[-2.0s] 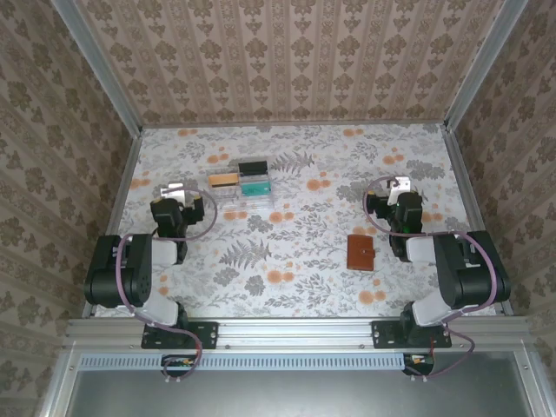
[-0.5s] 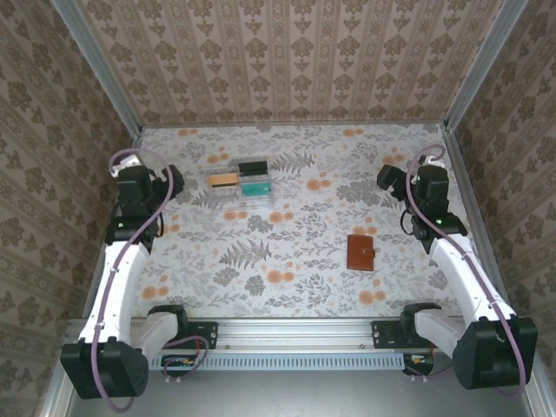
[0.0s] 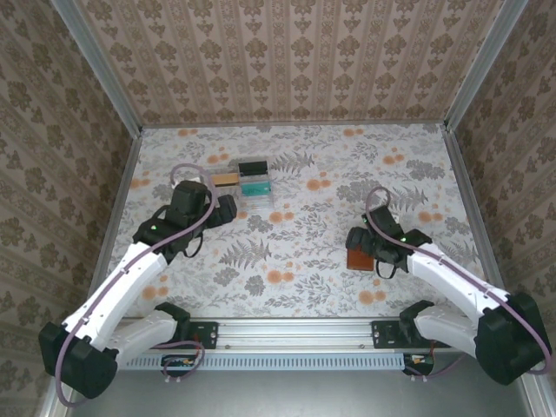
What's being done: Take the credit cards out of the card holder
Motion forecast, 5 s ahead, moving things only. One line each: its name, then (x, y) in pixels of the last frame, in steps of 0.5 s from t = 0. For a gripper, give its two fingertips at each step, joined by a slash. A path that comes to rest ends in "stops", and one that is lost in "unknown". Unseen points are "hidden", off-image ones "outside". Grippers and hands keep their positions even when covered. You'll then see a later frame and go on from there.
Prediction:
brown leather card holder: (361, 252) (351, 249) (343, 245) (334, 241) (331, 239) (332, 241) (332, 244) (329, 246) (329, 247) (322, 244) (298, 235)
robot's left gripper: (196, 212)/(227, 203) (201, 215)/(233, 208) (199, 219)/(231, 212) (199, 220)/(231, 215) (200, 222)/(231, 217) (200, 222)/(232, 217) (206, 224)/(237, 220) (207, 224)/(238, 219) (207, 224)/(238, 219) (212, 224)/(241, 219) (220, 225)/(249, 219)
robot's right gripper: (355, 240)/(385, 249) (333, 252)/(364, 258) (313, 240)/(344, 243) (327, 230)/(340, 230) (329, 232)/(339, 232) (332, 234)/(335, 233) (334, 234)/(334, 234) (326, 237)/(339, 236) (330, 242)/(337, 242) (332, 240)/(333, 240) (303, 222)/(303, 222)

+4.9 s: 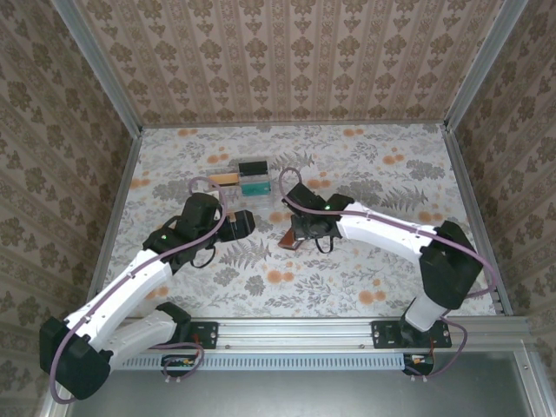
brown leather card holder: (295, 235) (310, 239) (312, 240) (302, 239) (293, 238) stops
robot's left gripper: (220, 225)/(249, 219) (221, 226)/(250, 220) (226, 228)/(253, 223) (256, 233)/(269, 230) (273, 237)/(280, 235) (300, 237)/(306, 237) (276, 227)/(286, 225) (270, 238)/(281, 237) (269, 239)/(280, 238) (273, 238)/(290, 236) (273, 238)/(297, 235)
robot's right gripper: (305, 228)/(306, 227) (319, 225)/(319, 225) (335, 238)/(347, 239) (331, 241)/(332, 241) (319, 236)/(320, 236) stops

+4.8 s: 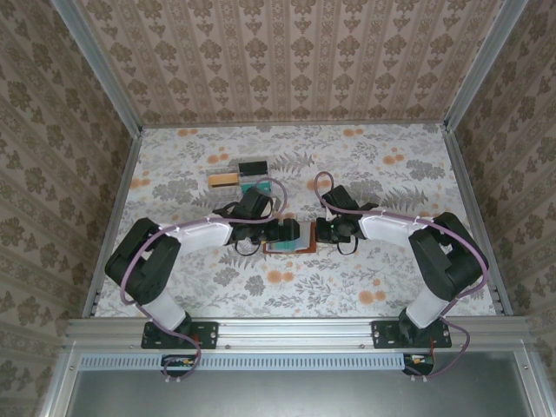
teal credit card: (284, 237) (284, 237) (283, 236) (283, 236) (284, 236) (287, 236) (291, 236) (295, 235) (294, 235) (292, 234) (300, 233)
robot's left gripper: (274, 237)/(297, 234) (275, 238)/(298, 235) (271, 237)/(294, 234) (265, 231)/(270, 230) (270, 241)/(271, 241) stops
robot's right gripper: (317, 237)/(318, 237) (317, 237)/(318, 237) (317, 228)/(326, 229) (298, 220)/(304, 220) (292, 228)/(296, 229) (293, 235)/(297, 236) (293, 235)/(294, 236) (303, 233)/(304, 234) (297, 233)/(303, 235) (296, 233)/(296, 233) (307, 230)/(308, 231)

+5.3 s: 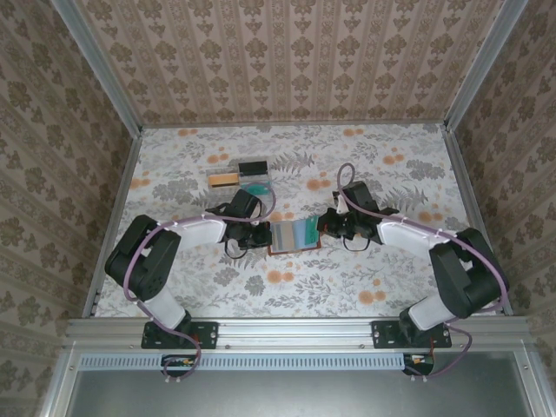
teal credit card: (312, 230) (306, 198) (271, 183) (256, 189) (255, 190) hidden hidden hidden hidden hidden (255, 189)
robot's left gripper: (269, 242)/(269, 242) (240, 213)/(264, 206) (184, 223)/(210, 209) (174, 236)/(201, 221) (173, 239)/(200, 224) (172, 239)/(200, 224) (172, 240)/(199, 225) (170, 241)/(198, 226) (170, 241)/(198, 225) (170, 241)/(198, 225) (177, 238)/(204, 223)
robot's right gripper: (317, 227)/(317, 228) (311, 197)/(311, 197) (275, 182)/(275, 182) (262, 187)/(262, 186) (258, 188)/(258, 187) (255, 188)/(255, 187) (255, 192)/(255, 191) (255, 192)/(254, 185) (254, 189)/(254, 175) (256, 187)/(257, 174) (257, 182)/(260, 168)

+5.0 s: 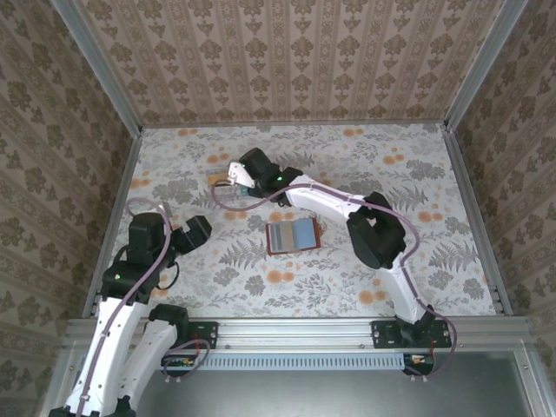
robot's left gripper: (177, 237)/(204, 223) (221, 232)/(240, 222) (256, 228)/(270, 223) (271, 233)/(281, 230) (274, 237)/(284, 234) (278, 237)/(292, 233) (279, 235)/(301, 228) (275, 234)/(296, 228) (273, 229)/(273, 229) (274, 236)/(274, 236) (274, 236)/(274, 236)
robot's right gripper: (257, 182)/(261, 167) (284, 194)/(291, 187) (313, 225)/(317, 224) (314, 234)/(318, 234) (313, 234)/(318, 234) (313, 235)/(317, 234) (309, 233)/(319, 232) (316, 216)/(325, 217) (300, 227)/(304, 228) (295, 232)/(298, 234) (296, 233)/(297, 234)

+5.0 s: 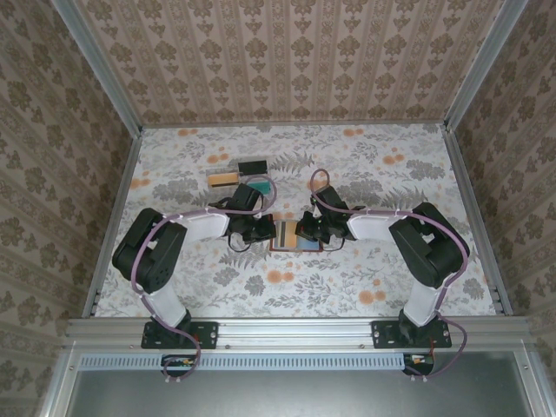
orange credit card with black stripe: (288, 234) (295, 234) (293, 234) (291, 234) (299, 233) (313, 227) (308, 211) (304, 199) (303, 195) (281, 193) (245, 188)
robot's left gripper: (274, 236)/(274, 236) (273, 236)/(273, 236) (277, 234)/(277, 234) (279, 239)/(279, 239) (279, 238)/(279, 238) (277, 237)/(279, 236) (281, 204)/(288, 199) (290, 201)/(294, 197) (294, 197)/(294, 197) (281, 197)/(281, 197) (232, 189)/(232, 189)
robot's right gripper: (296, 233)/(297, 234) (304, 232)/(304, 232) (301, 233)/(304, 234) (297, 232)/(301, 234) (303, 232)/(303, 232) (318, 225)/(319, 226) (316, 208)/(317, 209) (311, 195)/(311, 195) (310, 192)/(311, 194) (310, 190)/(324, 198) (318, 194)/(335, 200)

